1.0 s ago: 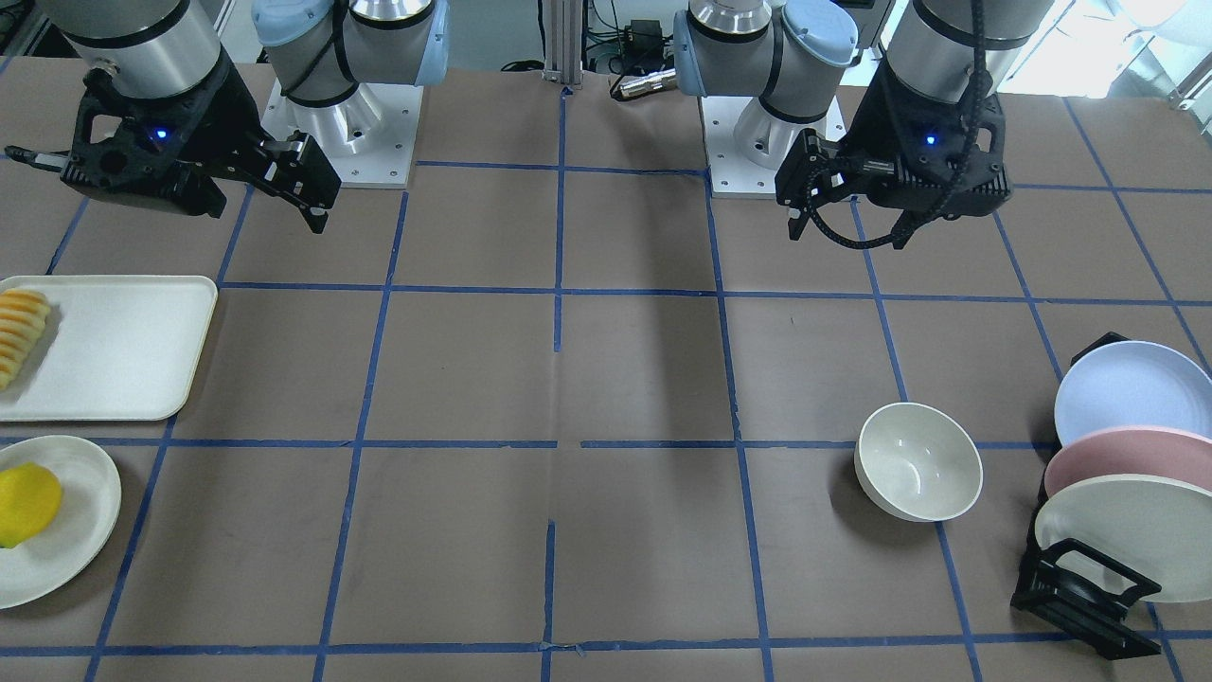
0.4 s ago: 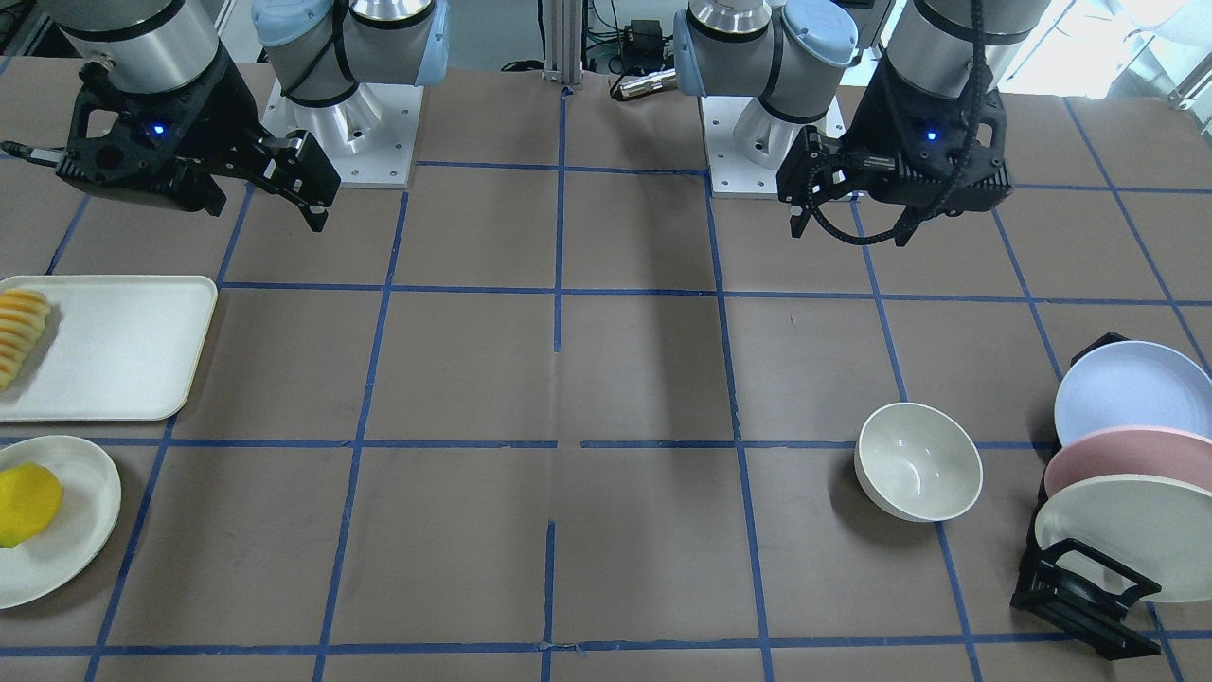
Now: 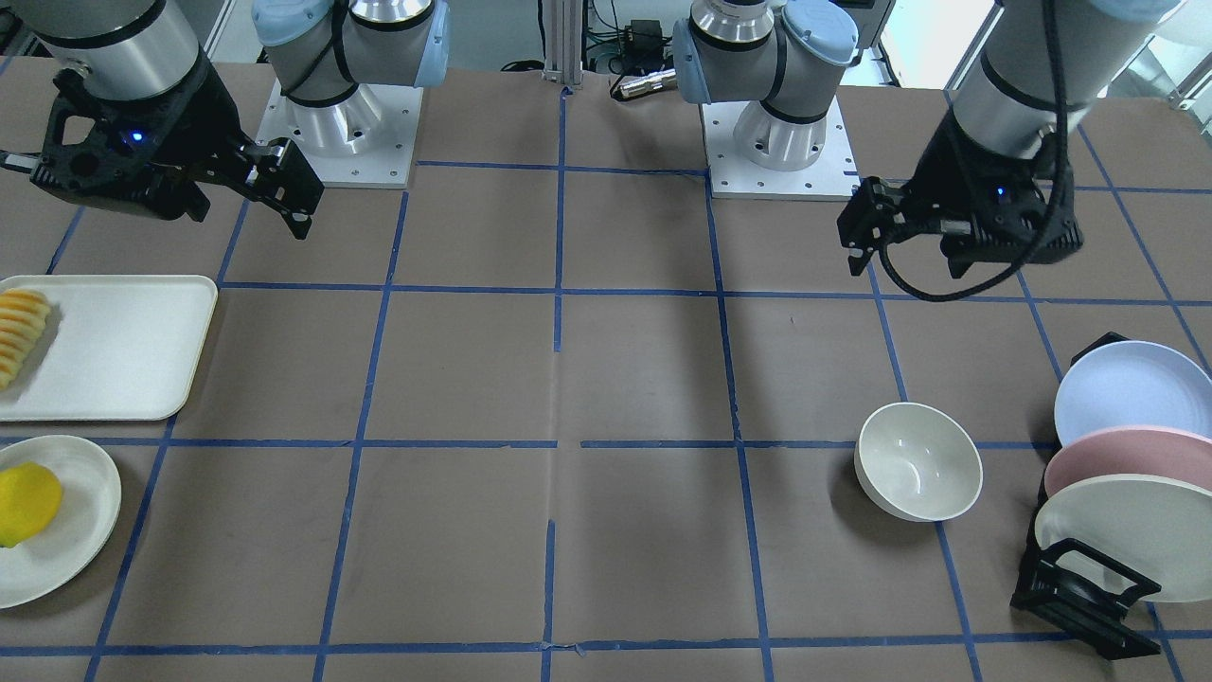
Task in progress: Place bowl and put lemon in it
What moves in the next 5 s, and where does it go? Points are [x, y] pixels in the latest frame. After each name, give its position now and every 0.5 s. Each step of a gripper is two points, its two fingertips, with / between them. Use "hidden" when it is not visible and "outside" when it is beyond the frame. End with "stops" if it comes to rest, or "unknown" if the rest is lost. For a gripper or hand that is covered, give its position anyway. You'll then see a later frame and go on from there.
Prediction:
white bowl: [918, 462] [918, 462] [918, 462] [918, 462] [918, 462] [914, 460] [888, 455] [793, 439] [699, 424] [630, 421] [569, 421]
yellow lemon: [25, 504] [25, 504] [25, 504] [25, 504] [25, 504] [25, 504] [24, 498] [20, 476] [16, 454] [81, 436] [165, 419]
robot's left gripper: [948, 276]/[857, 273] [1016, 368]/[938, 369] [1008, 434]/[936, 434] [994, 450]/[927, 448] [985, 456]/[924, 455] [957, 462]/[943, 461] [954, 463]/[954, 463] [932, 442]/[932, 442] [778, 433]/[778, 433] [639, 416]/[639, 416] [616, 425]/[616, 425]
robot's right gripper: [303, 234]/[210, 217] [241, 302]/[152, 280] [121, 391]/[23, 379] [40, 456]/outside [28, 489]/outside [49, 499]/outside [51, 506]/outside [24, 498]/outside [21, 463]/outside [105, 434]/[48, 424] [191, 418]/[133, 407]

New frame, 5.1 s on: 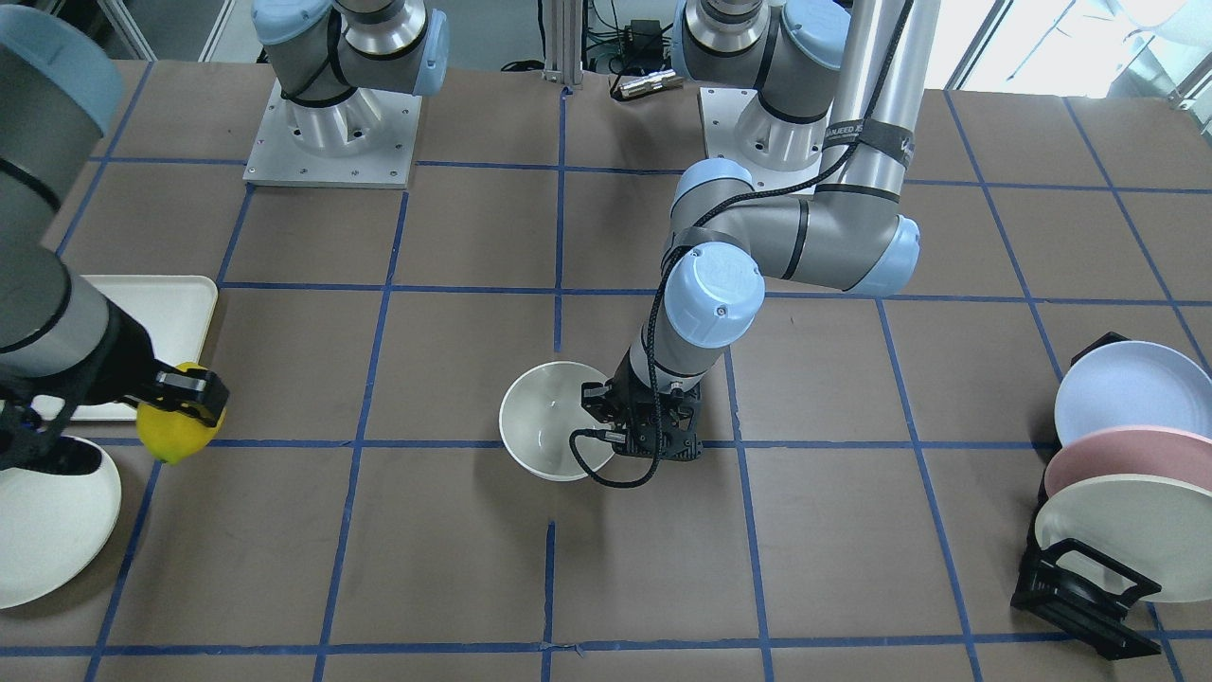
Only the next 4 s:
yellow lemon: [176, 417] [281, 414] [385, 411] [460, 415] [509, 427] [558, 439] [568, 441] stops
robot's left gripper: [616, 427]/[616, 427] [631, 446]/[604, 443] [727, 427]/[654, 418] [848, 316]/[762, 304] [890, 226]/[798, 214] [891, 237]/[799, 223] stops
robot's right gripper: [210, 417]/[151, 405] [342, 401]/[285, 392] [429, 392]/[374, 385] [519, 413]/[468, 407] [587, 435]/[540, 428] [592, 438]/[548, 430] [589, 434]/[545, 426] [596, 434]/[536, 423] [566, 410]/[492, 395]

